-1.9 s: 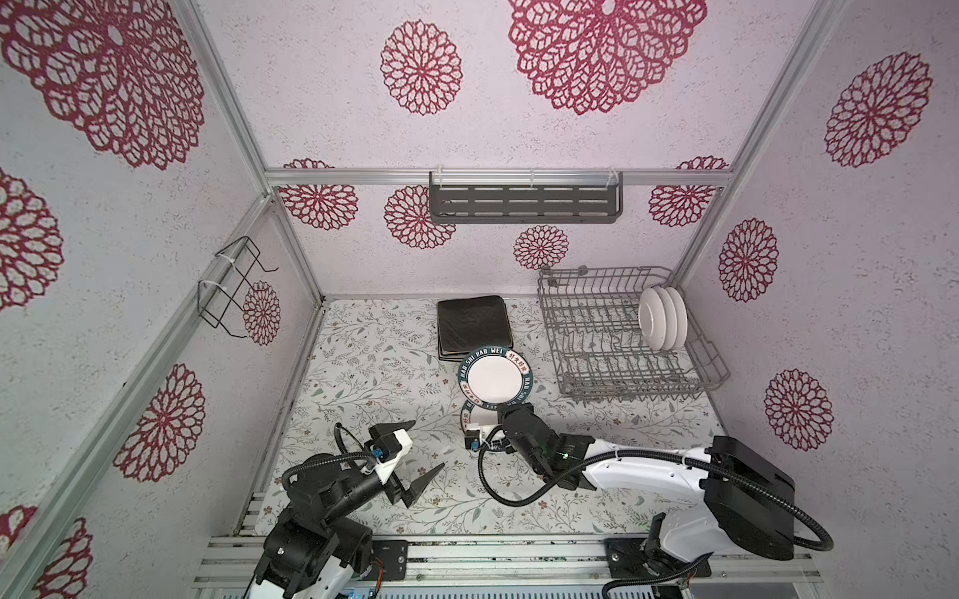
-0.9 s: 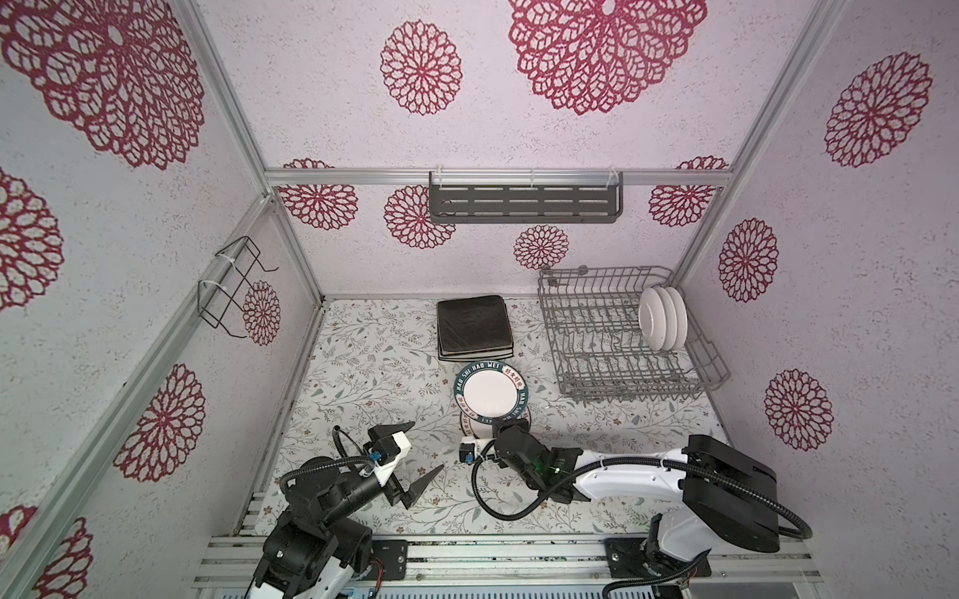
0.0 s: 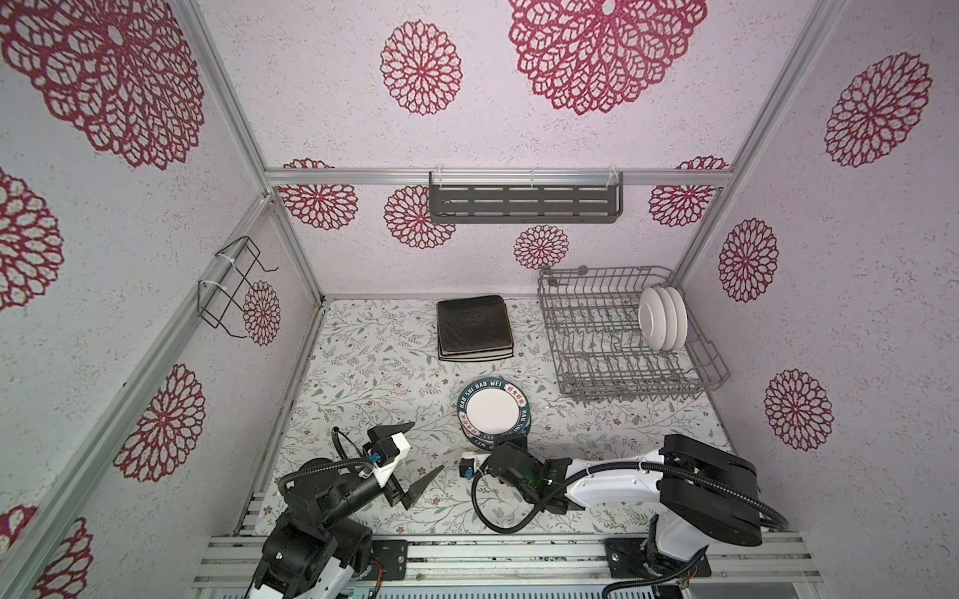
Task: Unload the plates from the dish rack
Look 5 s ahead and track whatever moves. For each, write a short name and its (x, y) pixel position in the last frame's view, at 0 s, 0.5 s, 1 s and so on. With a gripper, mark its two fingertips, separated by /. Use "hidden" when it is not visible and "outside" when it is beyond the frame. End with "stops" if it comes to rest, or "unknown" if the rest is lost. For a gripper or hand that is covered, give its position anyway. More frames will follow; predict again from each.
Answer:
robot's right gripper: (497, 439)/(497, 437) (499, 445)/(498, 443) (499, 446)/(499, 444) (500, 449)/(500, 442) (500, 450)/(498, 434) (499, 452)/(497, 435) (499, 454)/(497, 435) (501, 456)/(499, 433) (505, 460)/(502, 433) (509, 465)/(504, 435) (518, 432)/(523, 399)

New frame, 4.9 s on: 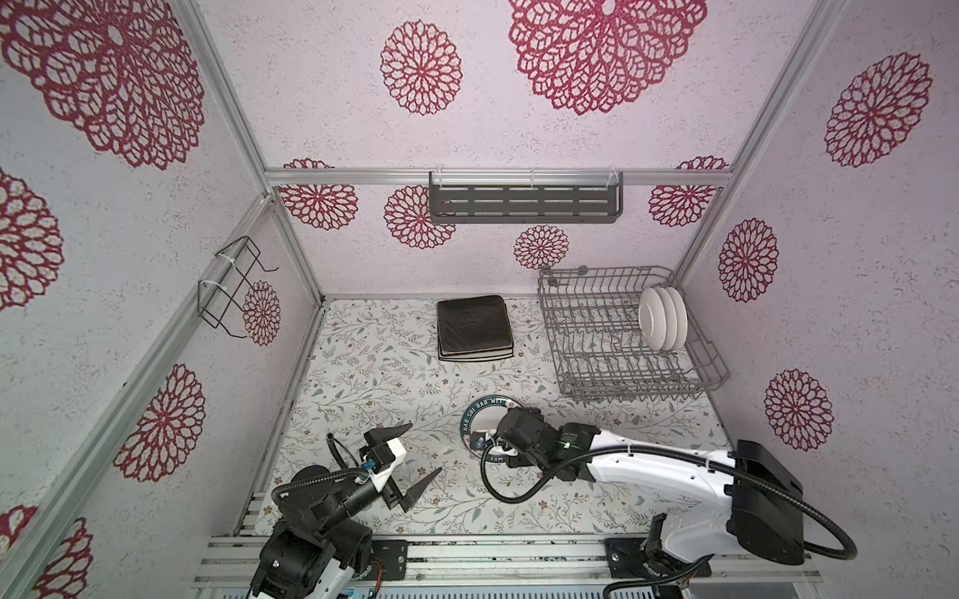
robot's right gripper: (512, 445)/(513, 413) (578, 372)/(600, 346) (640, 332)/(674, 325) (651, 326)/(677, 326) (654, 317)/(675, 317) (652, 320)/(671, 320) (653, 321)/(666, 321) (655, 319)/(663, 319) (657, 319)/(659, 319) stops

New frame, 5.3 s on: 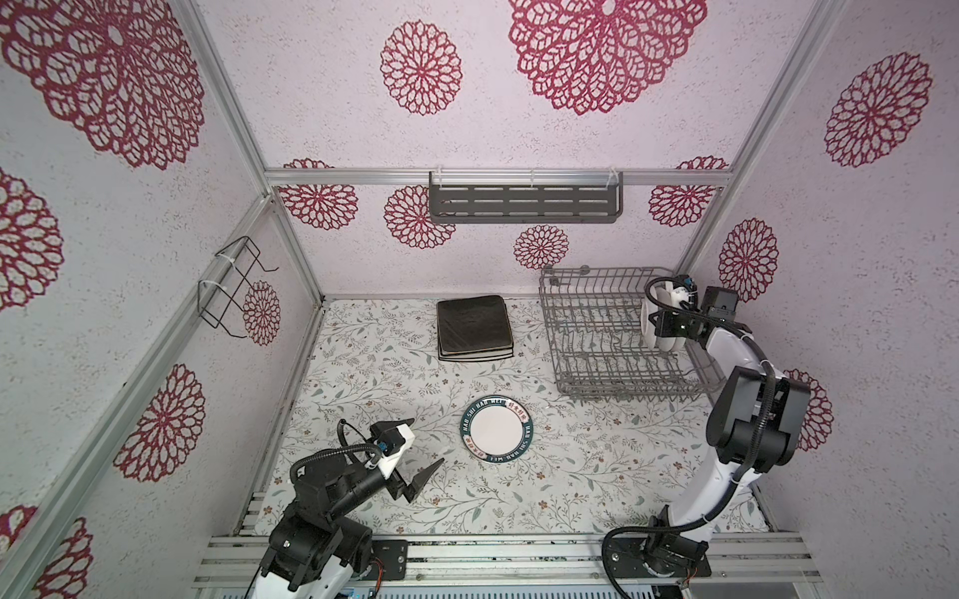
white plate with green rim: (653, 314) (655, 308) (647, 305) (592, 288) (544, 285) (502, 291) (488, 316) (474, 341) (474, 364) (480, 380) (487, 392)
robot's right gripper: (652, 316)/(654, 316) (656, 312)/(657, 311) (646, 307)/(648, 307) (596, 290)/(598, 289) (540, 285)/(542, 284) (508, 301)/(509, 299) (493, 340)/(494, 338) (486, 363)/(487, 360) (483, 393)/(483, 390) (487, 406)/(487, 403) (491, 416)/(491, 413)

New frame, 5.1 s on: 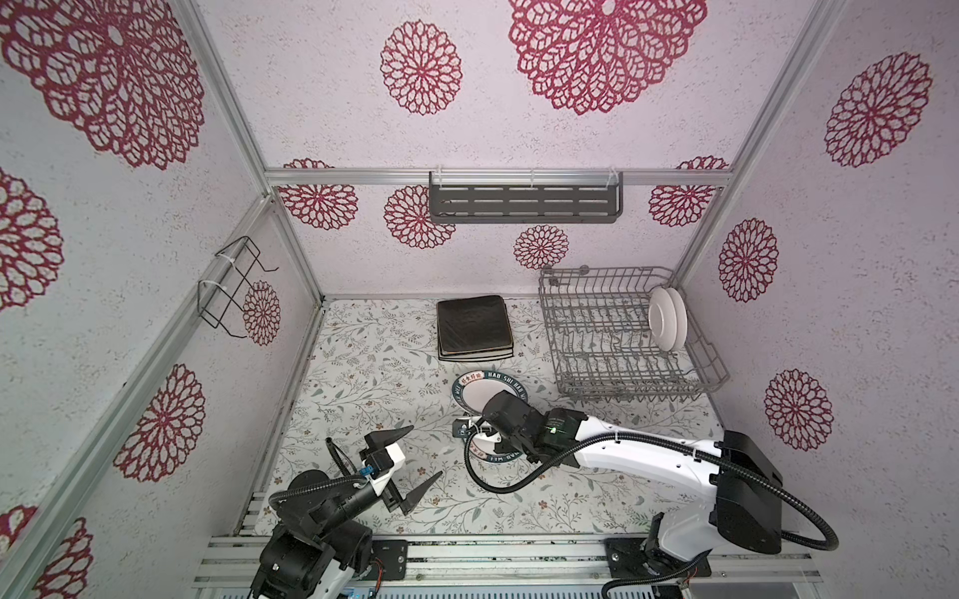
white plate with green rim: (489, 394) (491, 401) (498, 413) (496, 419) (494, 423) stops
robot's right gripper: (493, 418)/(493, 416) (495, 427)/(495, 424) (502, 434)/(502, 431) (498, 441)/(498, 438) (497, 445)/(497, 443) (498, 447)/(498, 445) (499, 449)/(498, 447) (503, 457)/(502, 449) (505, 464)/(501, 446) (506, 468)/(502, 443) (512, 445)/(518, 404)

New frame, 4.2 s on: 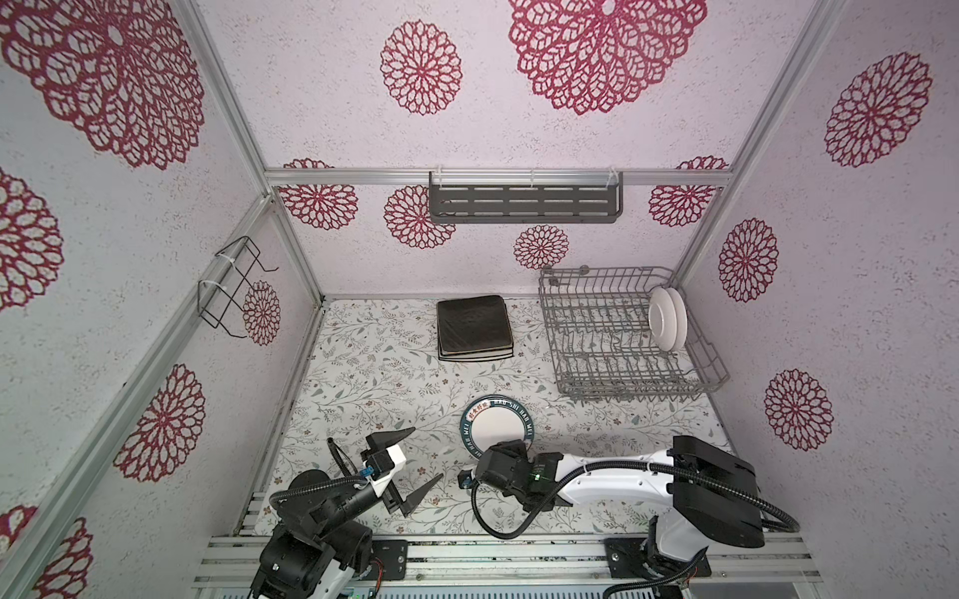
robot's right gripper: (505, 466)/(501, 444) (508, 472)/(503, 435) (523, 411)/(542, 373) (593, 344)/(632, 321) (643, 328)/(664, 324) (667, 319)/(680, 320) (674, 320)/(682, 321) stops

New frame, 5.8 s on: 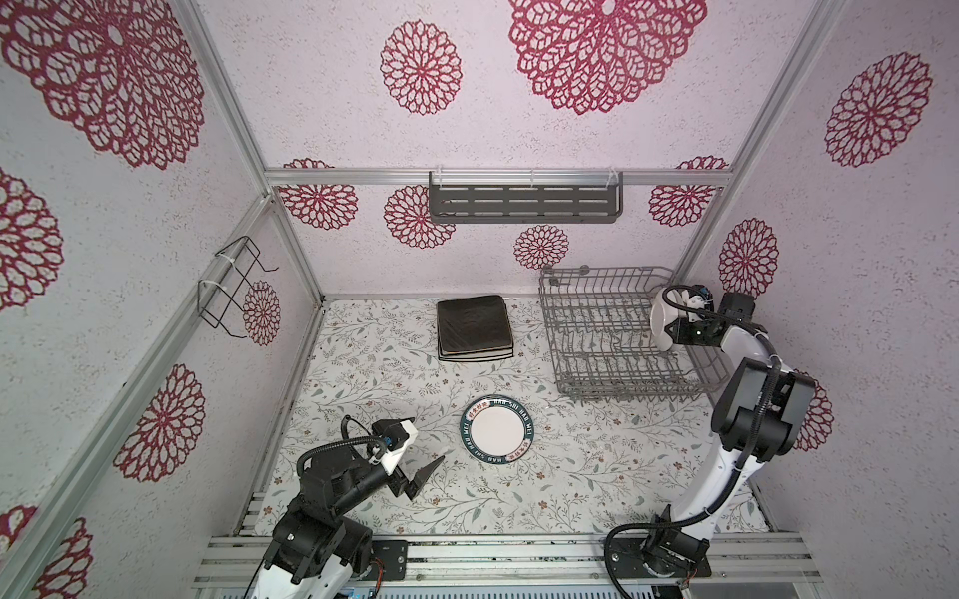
white plate with orange sunburst: (664, 319) (664, 316) (664, 311) (656, 306) (619, 300) (583, 285) (542, 286) (515, 305) (510, 320) (505, 336) (501, 350)
robot's right gripper: (667, 328)/(671, 329) (667, 323)/(670, 323) (663, 315)/(665, 314) (654, 313)/(656, 312) (619, 306)/(620, 305) (585, 294)/(586, 292) (548, 299)/(549, 297) (523, 328)/(524, 326) (509, 353)/(510, 351) (517, 367)/(517, 365) (508, 382)/(509, 380)

